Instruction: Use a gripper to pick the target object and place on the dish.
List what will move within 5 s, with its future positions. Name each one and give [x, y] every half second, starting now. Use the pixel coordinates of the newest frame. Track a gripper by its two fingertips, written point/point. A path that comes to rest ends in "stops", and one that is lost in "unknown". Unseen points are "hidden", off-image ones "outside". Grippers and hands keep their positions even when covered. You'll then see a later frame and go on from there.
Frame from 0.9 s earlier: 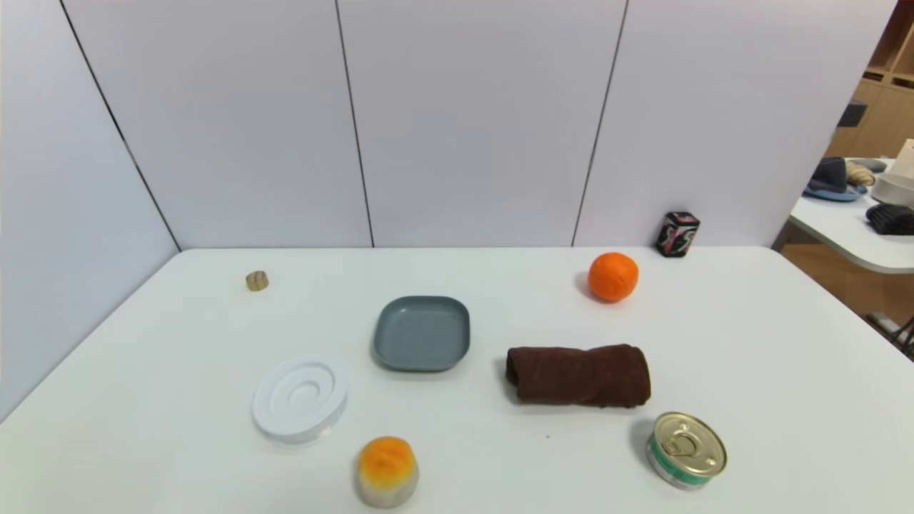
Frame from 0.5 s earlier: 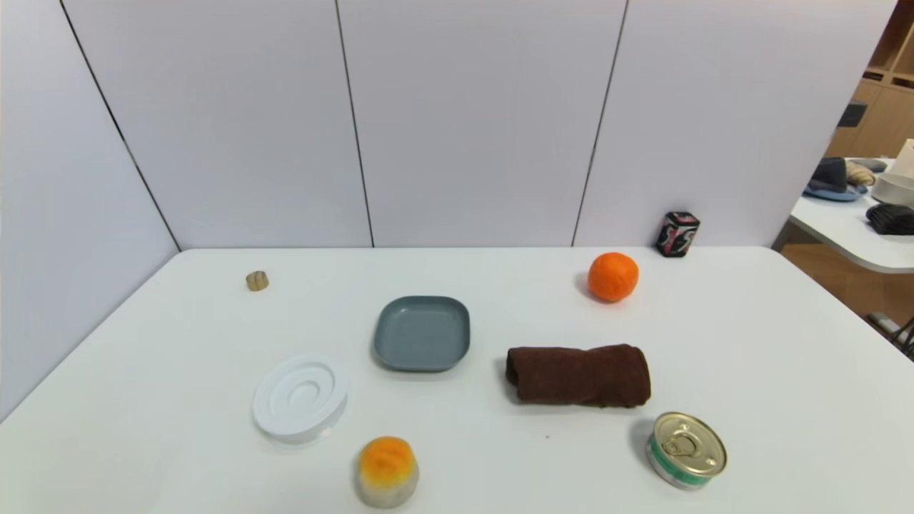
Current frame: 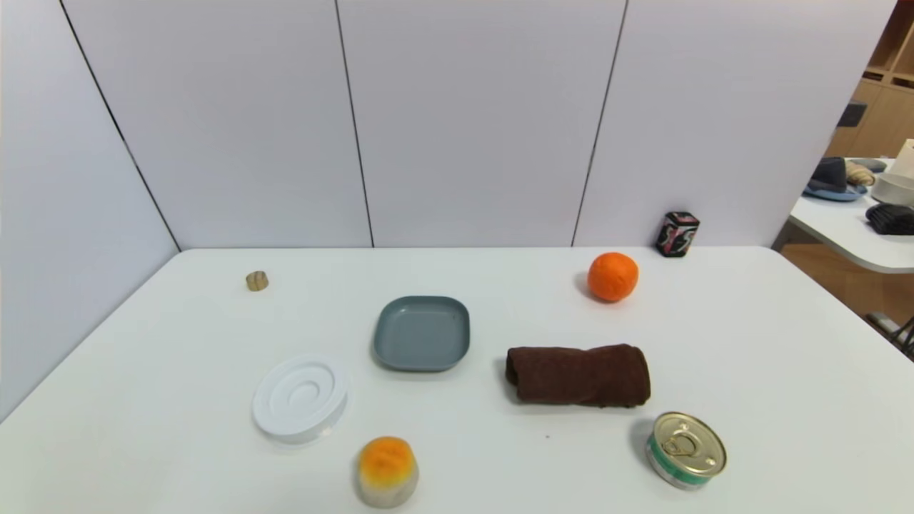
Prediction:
brown rolled towel: [578, 376] [578, 376] [578, 376] [578, 376] [578, 376] [578, 376] [578, 376] [578, 376] [580, 377] [562, 347] [494, 310]
robot's right gripper: outside [836, 319]/outside [654, 330]/[674, 266] [584, 372]/[590, 309] [580, 405]/[575, 340] [586, 411]/[576, 346] [587, 414]/[576, 350] [586, 406]/[578, 360] [584, 389]/[582, 380] [570, 362]/[568, 353] [490, 304]/[492, 295]

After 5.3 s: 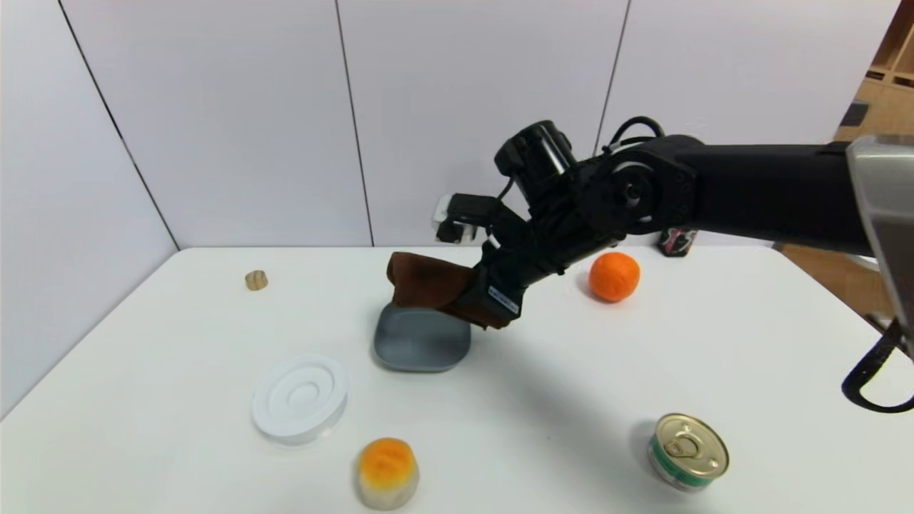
brown rolled towel: [451, 290] [435, 302] [422, 314] [428, 326] stops
robot's right gripper: [454, 300]/[456, 292] [431, 317]/[433, 309] [429, 325]/[432, 311] [429, 340]/[438, 295] [453, 332]/[467, 273] [584, 368]/[603, 296] [775, 455]/[809, 361] [900, 500]/outside outside outside outside

